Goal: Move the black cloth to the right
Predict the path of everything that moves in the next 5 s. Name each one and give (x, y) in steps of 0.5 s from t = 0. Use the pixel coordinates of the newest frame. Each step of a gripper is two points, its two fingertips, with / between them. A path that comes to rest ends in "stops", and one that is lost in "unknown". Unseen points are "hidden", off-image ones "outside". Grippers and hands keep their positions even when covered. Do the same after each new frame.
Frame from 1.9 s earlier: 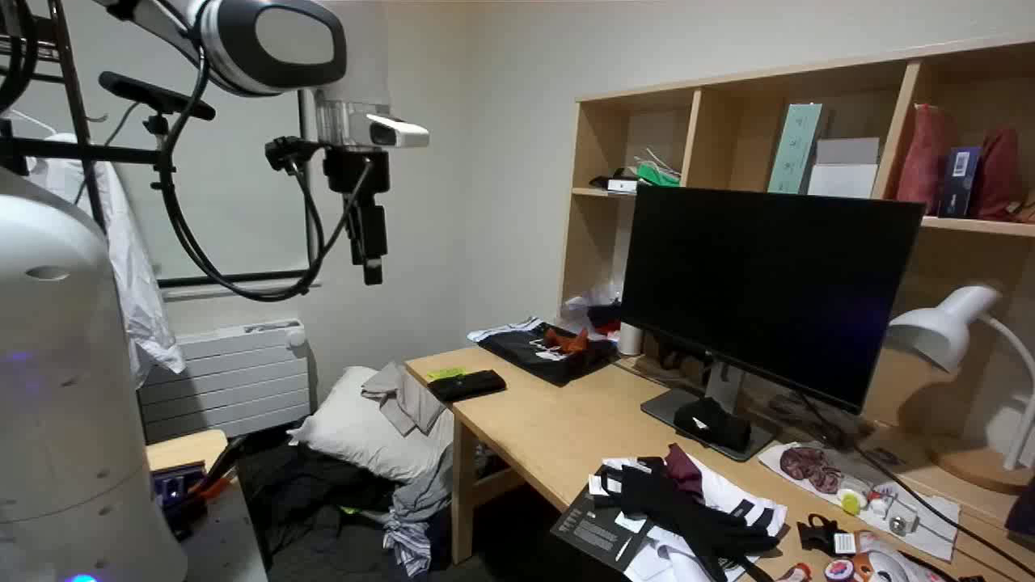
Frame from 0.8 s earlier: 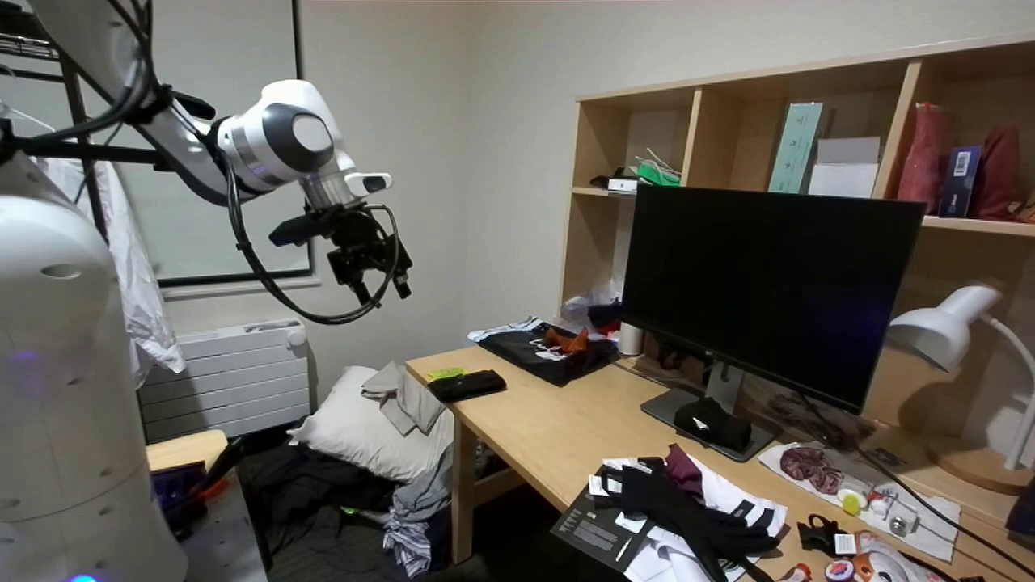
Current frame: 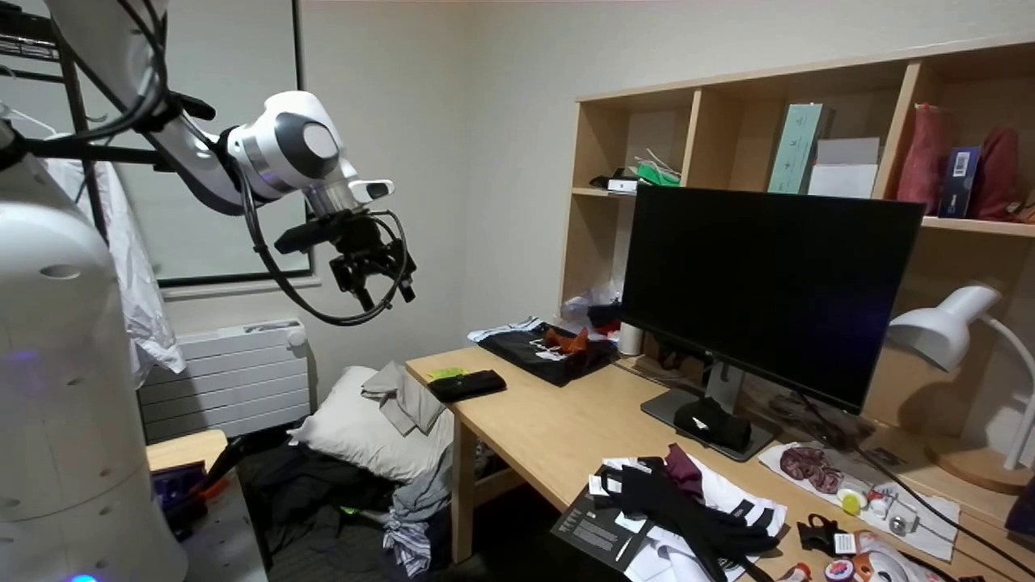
gripper: (410, 300)/(373, 308) (423, 301)/(385, 318) (433, 317)/(402, 342) (432, 369)/(404, 393) (439, 369)/(414, 392) (450, 369)/(434, 386) (452, 384)/(448, 388) (452, 384)/(450, 386) (467, 374)/(465, 375) (468, 373)/(456, 371) (455, 365)/(428, 370)

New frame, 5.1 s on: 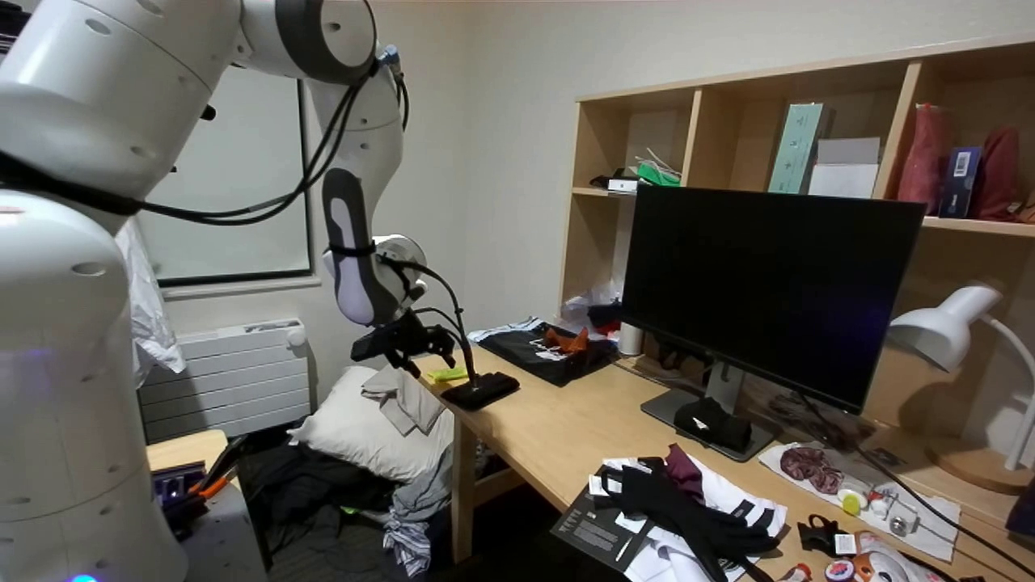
gripper: (452, 365)/(421, 374) (451, 376)/(418, 392) (454, 384)/(421, 401) (452, 393)/(425, 407) (446, 398)/(436, 403) (443, 391)/(441, 393) (451, 368)/(449, 369) (448, 377)/(430, 382) (455, 374)/(425, 396) (462, 375)/(435, 403) (463, 387)/(445, 407)

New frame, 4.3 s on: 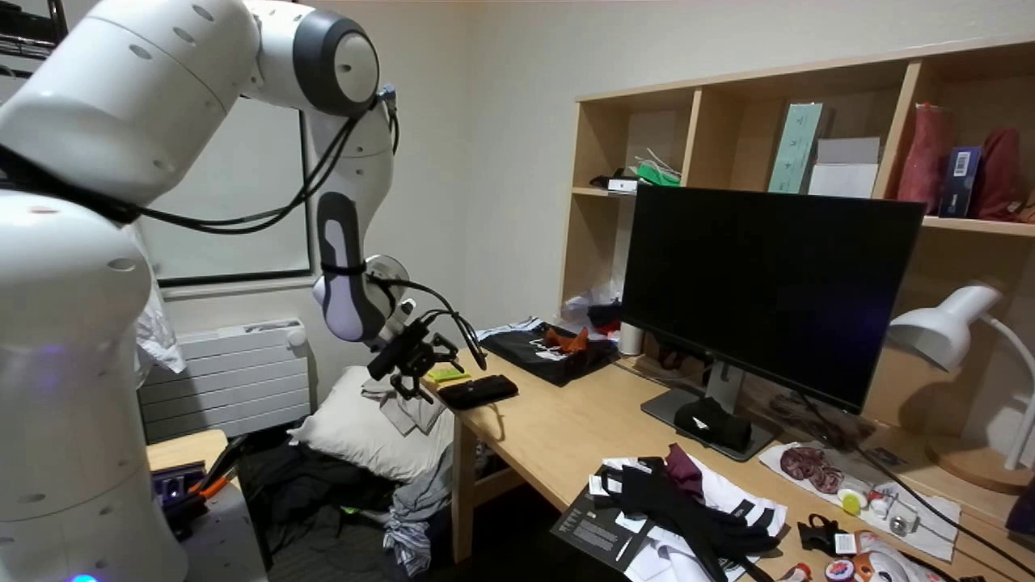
folded black cloth: (479, 391) (480, 391) (481, 391) (484, 391) (490, 396) (495, 406) (499, 417) (503, 428) stops
gripper: (462, 371)/(434, 399) (463, 383)/(441, 407) (460, 392)/(451, 402) (460, 393)/(458, 394) (474, 385)/(472, 386) (474, 404)/(471, 404) (488, 388)/(486, 387) (499, 366)/(497, 364) (500, 369)/(493, 364) (458, 408)/(431, 393) (476, 436)/(430, 431)

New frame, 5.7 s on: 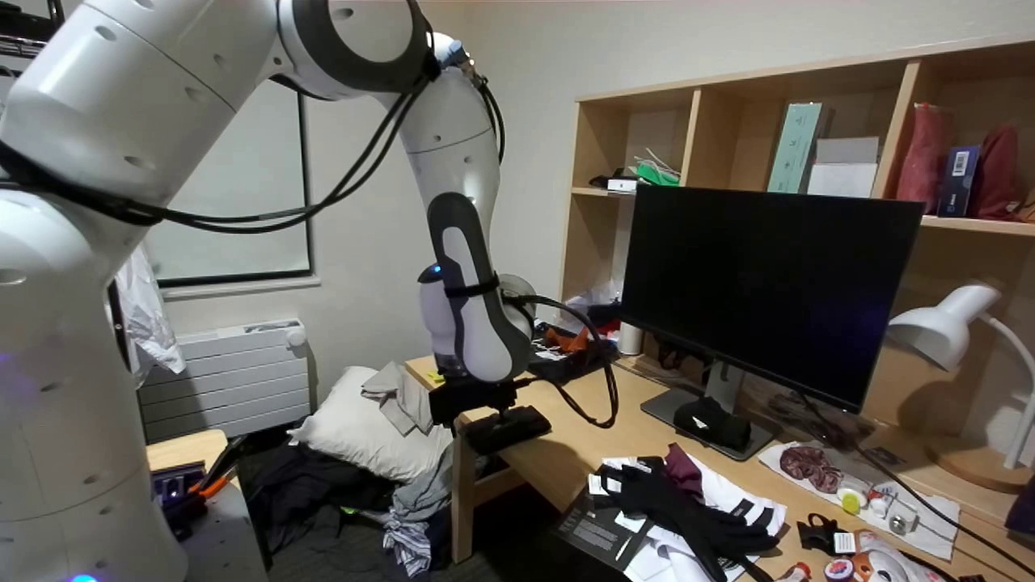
gripper: (501, 422)/(457, 433) (502, 421)/(460, 438) (471, 406)/(437, 433) (476, 405)/(449, 439) (483, 420)/(457, 453) (475, 397)/(461, 415) (488, 434)/(457, 464) (484, 425)/(453, 455) (493, 411)/(465, 442) (520, 426)/(493, 458) (521, 441)/(505, 459)

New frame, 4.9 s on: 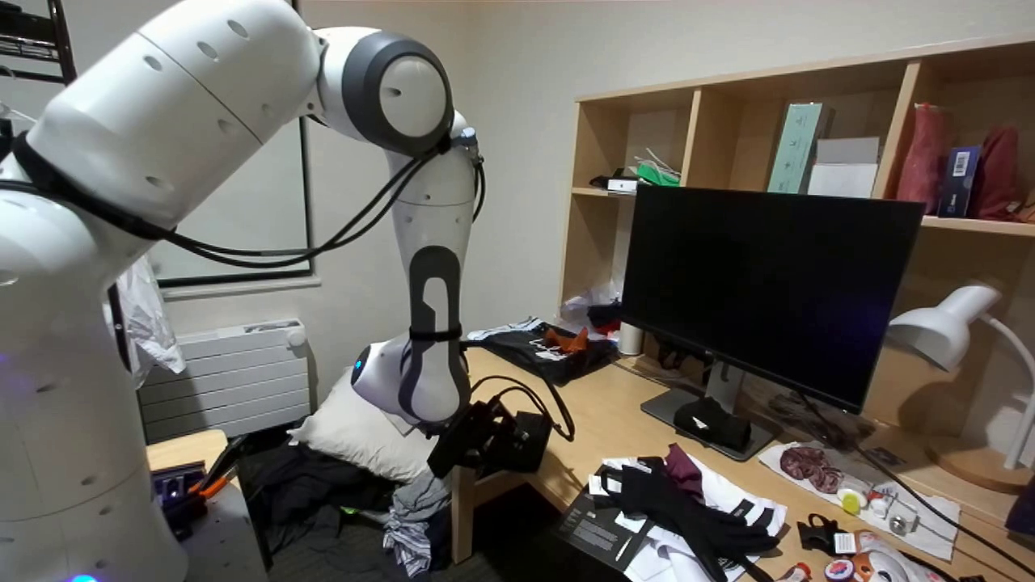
gripper: (521, 441)/(504, 461) (520, 443)/(502, 459) (492, 411)/(469, 419) (480, 417)/(446, 420) (493, 420)/(451, 435) (503, 440)/(463, 460) (517, 447)/(485, 465) (510, 454)/(497, 462) (483, 437)/(482, 437) (487, 409)/(485, 409) (459, 432)/(458, 432)

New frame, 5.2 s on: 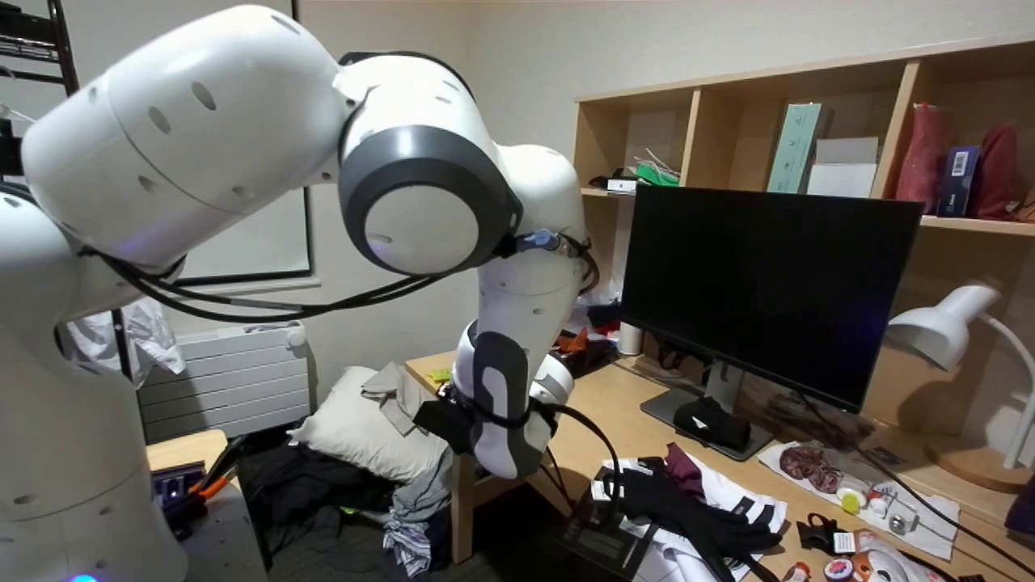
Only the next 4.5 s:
folded black cloth: (521, 441) (517, 437) (514, 433) hidden hidden hidden (540, 428) stops
flat dark printed package: (624, 532) (624, 532) (624, 532) (660, 542) stops
gripper: (464, 421)/(463, 421) (452, 401)/(450, 400) (459, 366)/(458, 365) (524, 432)/(523, 431) (521, 434)/(510, 424) (518, 411)/(494, 388) (456, 374)/(426, 345) (457, 374)/(423, 349) (500, 368)/(465, 348) (526, 419)/(489, 399)

